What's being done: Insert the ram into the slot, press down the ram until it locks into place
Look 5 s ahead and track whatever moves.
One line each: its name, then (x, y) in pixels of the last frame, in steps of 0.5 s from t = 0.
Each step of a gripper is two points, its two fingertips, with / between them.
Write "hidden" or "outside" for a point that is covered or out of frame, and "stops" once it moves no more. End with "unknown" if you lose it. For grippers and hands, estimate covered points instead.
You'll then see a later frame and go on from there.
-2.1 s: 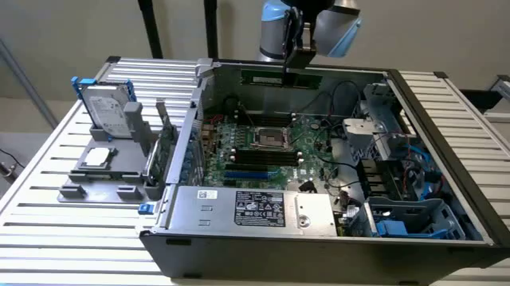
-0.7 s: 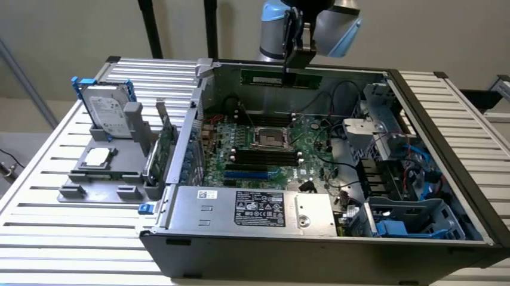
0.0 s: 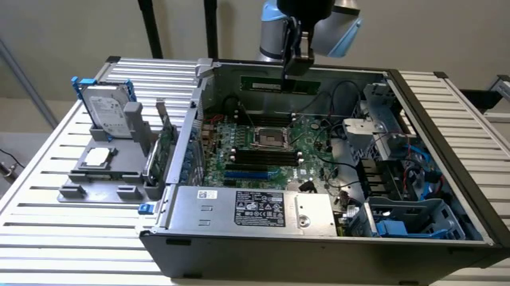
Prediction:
green RAM stick: (280, 86) (279, 91) (278, 96) (277, 102) (277, 107) (277, 113) (275, 118) (273, 123) (269, 128) (269, 131) (270, 133)
gripper: (286, 85)/(286, 87) (285, 90)/(285, 91) (284, 95)/(284, 97) (283, 101)/(284, 103) (283, 107)/(283, 109) (282, 113)/(283, 115) (281, 119)/(282, 120) (277, 123)/(277, 124) (275, 127)/(275, 128) (275, 130)/(275, 132) (274, 134)/(275, 135)

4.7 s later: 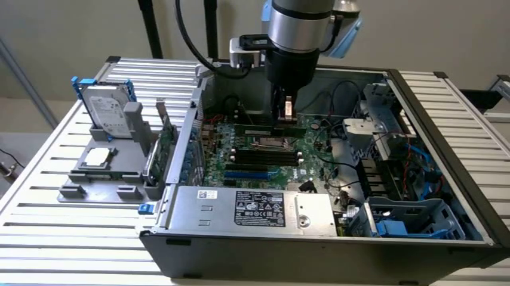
green RAM stick: (269, 132) (270, 134) (270, 137) (270, 141) (270, 144) (270, 147) (269, 148) (268, 149) (267, 152) stops
gripper: (274, 132)/(275, 133) (275, 135)/(275, 137) (275, 138)/(275, 140) (275, 142)/(275, 143) (274, 144)/(274, 146) (273, 146)/(274, 148) (273, 147)/(273, 148) (272, 150)/(272, 151) (271, 153)/(272, 154) stops

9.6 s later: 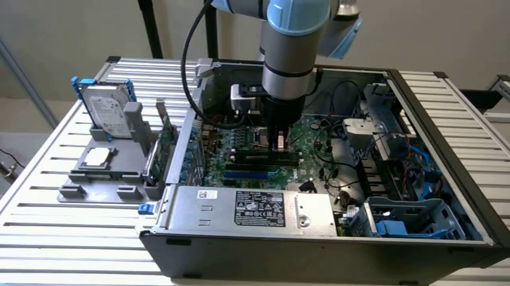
gripper: (271, 157)/(271, 159) (271, 157)/(271, 158) (271, 156)/(271, 157) (271, 156)/(271, 158) (271, 156)/(271, 158) (270, 157)/(270, 158) (270, 157)/(270, 159) (270, 158)/(270, 159) (270, 154)/(270, 158) (270, 148)/(271, 152) (271, 145)/(271, 146)

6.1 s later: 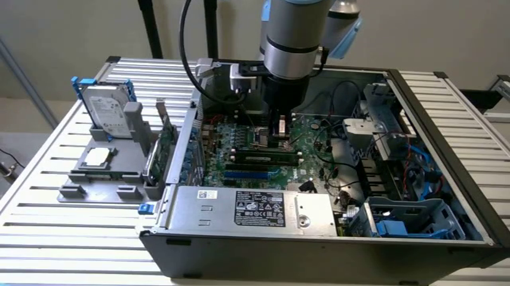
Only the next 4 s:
gripper: (271, 145)/(271, 146) (271, 145)/(271, 146) (270, 147)/(270, 147) (269, 150)/(269, 150) (269, 152)/(269, 153) (268, 155)/(268, 156) (269, 152)/(269, 152) (270, 145)/(270, 145) (270, 145)/(270, 145)

